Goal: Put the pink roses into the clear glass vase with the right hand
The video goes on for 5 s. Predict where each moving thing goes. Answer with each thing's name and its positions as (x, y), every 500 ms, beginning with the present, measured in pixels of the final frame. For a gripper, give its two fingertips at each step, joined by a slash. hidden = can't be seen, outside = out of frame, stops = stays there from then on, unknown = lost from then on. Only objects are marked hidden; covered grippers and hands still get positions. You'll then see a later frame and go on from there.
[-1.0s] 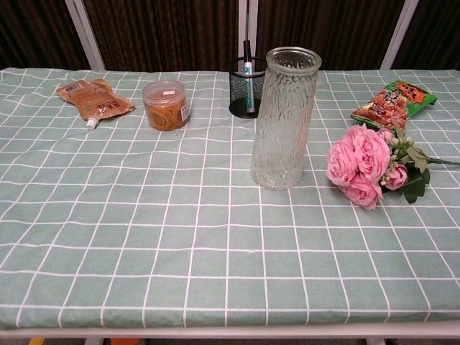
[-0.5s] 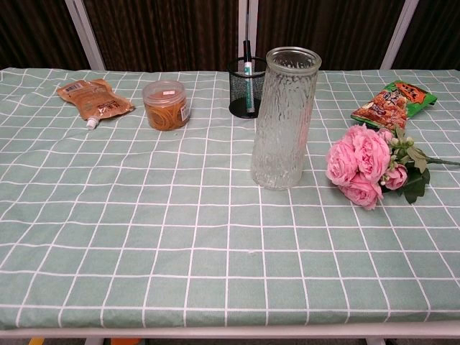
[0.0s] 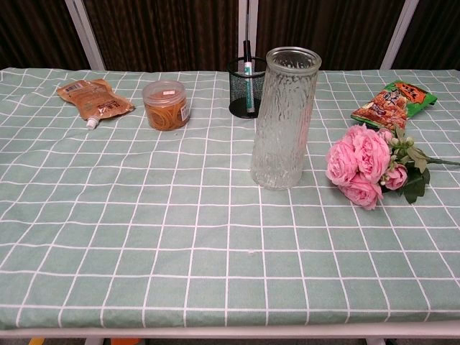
pink rose bouquet: (381, 165) (381, 165) (381, 165) (382, 162) (397, 141) hidden (368, 1) (313, 0) (296, 0) (291, 17) (291, 30)
robot gripper with black fingers: outside (371, 98)/(417, 170) (341, 134)/(391, 201) (342, 130)/(380, 183) (369, 124)/(388, 154) outside outside outside outside (305, 0)/(299, 0) (327, 0)/(318, 10)

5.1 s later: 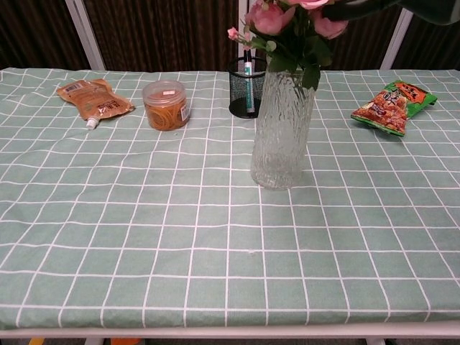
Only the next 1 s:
pink rose bouquet: (291, 32) (298, 35) (300, 35)

